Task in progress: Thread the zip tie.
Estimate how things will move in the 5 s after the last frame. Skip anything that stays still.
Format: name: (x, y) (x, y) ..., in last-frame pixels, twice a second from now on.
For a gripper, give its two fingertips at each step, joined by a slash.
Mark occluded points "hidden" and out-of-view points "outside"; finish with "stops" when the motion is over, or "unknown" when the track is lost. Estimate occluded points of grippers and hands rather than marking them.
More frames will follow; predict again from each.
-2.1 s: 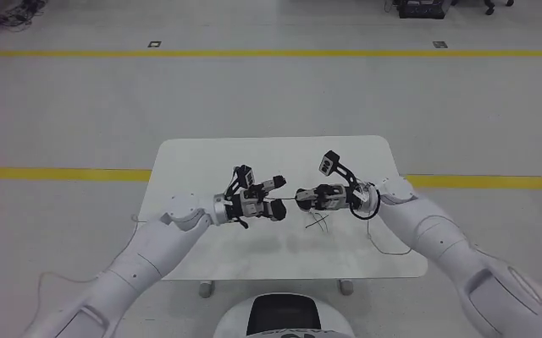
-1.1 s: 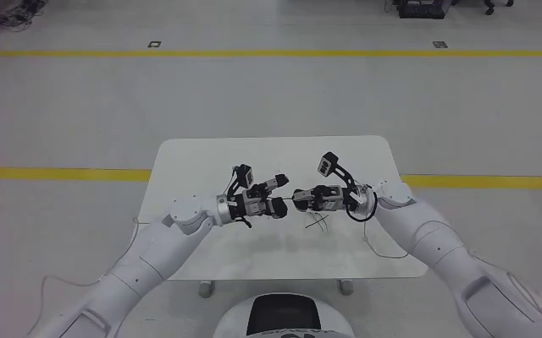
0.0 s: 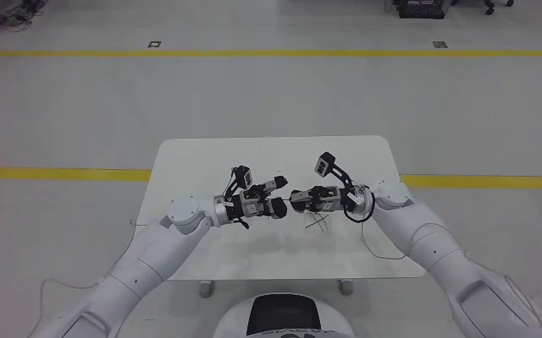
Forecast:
black zip tie: (276, 199) (278, 199) (277, 200) (276, 201) (276, 201) (276, 200) (276, 199) (275, 199) (275, 199) (273, 198) (265, 195)
robot's left gripper: (285, 208)/(283, 179) (282, 205)/(279, 175) (282, 206)/(279, 177) (288, 201)/(287, 185) (289, 200)/(289, 192) (290, 198)/(290, 195) (290, 198)/(290, 197) (288, 196)/(288, 195) (289, 197)/(289, 196) (287, 196)/(287, 196) (283, 195)/(283, 195)
robot's right gripper: (289, 199)/(289, 199) (291, 198)/(291, 198) (291, 201)/(291, 201) (289, 201)/(289, 201) (289, 200)/(289, 200) (289, 198)/(289, 198) (289, 198)/(289, 198) (289, 198)/(289, 199) (289, 199)/(289, 200) (293, 189)/(289, 203) (305, 177)/(294, 209)

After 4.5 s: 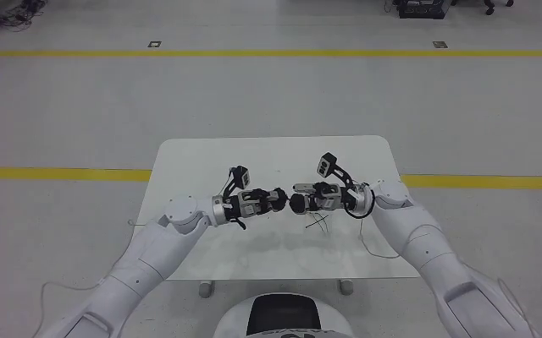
black zip tie: (273, 198) (265, 195) (252, 190) (240, 185) (240, 185) (252, 190) (257, 189) (254, 194) (253, 195) stops
robot's left gripper: (286, 196)/(286, 196) (282, 194)/(282, 194) (260, 183)/(260, 182) (253, 182)/(253, 181) (253, 182)/(253, 181) (263, 187)/(263, 187) (269, 186)/(269, 186) (266, 190)/(266, 190) (265, 191)/(265, 191) stops
robot's right gripper: (294, 188)/(290, 203) (305, 177)/(294, 209) (305, 177)/(294, 209) (289, 181)/(313, 195) (294, 184)/(328, 190) (297, 189)/(334, 190) (304, 206)/(343, 194) (305, 213)/(342, 197) (304, 214)/(339, 196) (303, 219)/(338, 198) (303, 225)/(336, 202)

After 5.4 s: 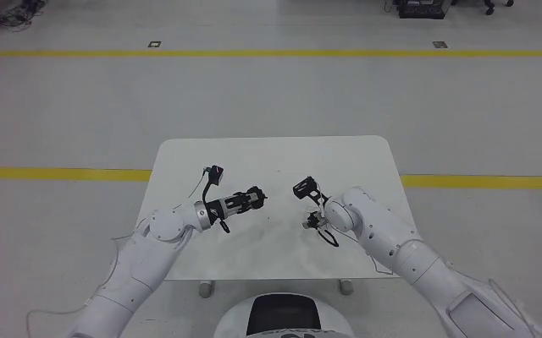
black zip tie: (319, 221) (319, 221) (319, 221) (319, 221) (319, 221) (319, 221) (318, 221) (316, 220) (314, 214) (313, 207) (312, 201)
robot's right gripper: (302, 227)/(334, 204) (304, 226)/(334, 206) (316, 219)/(319, 217) (315, 221)/(320, 218) (313, 223)/(319, 219) (313, 224)/(319, 220) (316, 223)/(316, 222) (315, 219)/(316, 219) (319, 213)/(319, 213) (319, 209)/(320, 209) (310, 200)/(311, 200)

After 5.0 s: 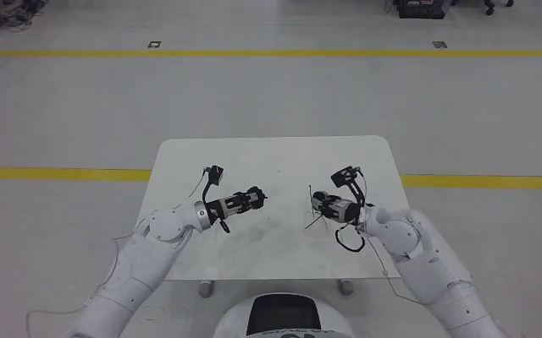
black zip tie: (251, 197) (252, 199) (254, 200) (263, 202) (264, 207) (265, 208) stops
black zip tie: (312, 201) (307, 197) (302, 194) stops
robot's left gripper: (263, 194)/(263, 194) (263, 194)/(263, 194) (266, 196)/(266, 196) (275, 197)/(275, 197) (276, 202)/(276, 202) (276, 205)/(276, 205) stops
robot's right gripper: (310, 200)/(311, 200) (306, 197)/(307, 197) (301, 191)/(301, 191) (301, 191)/(301, 191) (302, 189)/(302, 189) (302, 192)/(303, 192) (303, 192)/(303, 191) (299, 193)/(299, 193) stops

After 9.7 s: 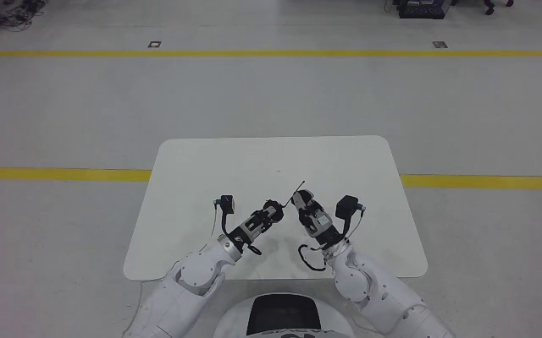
black zip tie: (294, 194) (293, 194) (291, 196) (290, 199) (289, 200) (287, 202) (284, 206) (282, 208) (280, 207) (281, 208) (284, 207)
robot's right gripper: (294, 192)/(295, 192) (294, 192)/(294, 191) (292, 194)/(292, 194) (292, 196)/(292, 196) (290, 198)/(290, 198) (288, 200)/(289, 199) (289, 200)/(294, 197) (289, 209)/(313, 193) (305, 194)/(315, 198) (308, 200)/(310, 209) (311, 205)/(304, 223)

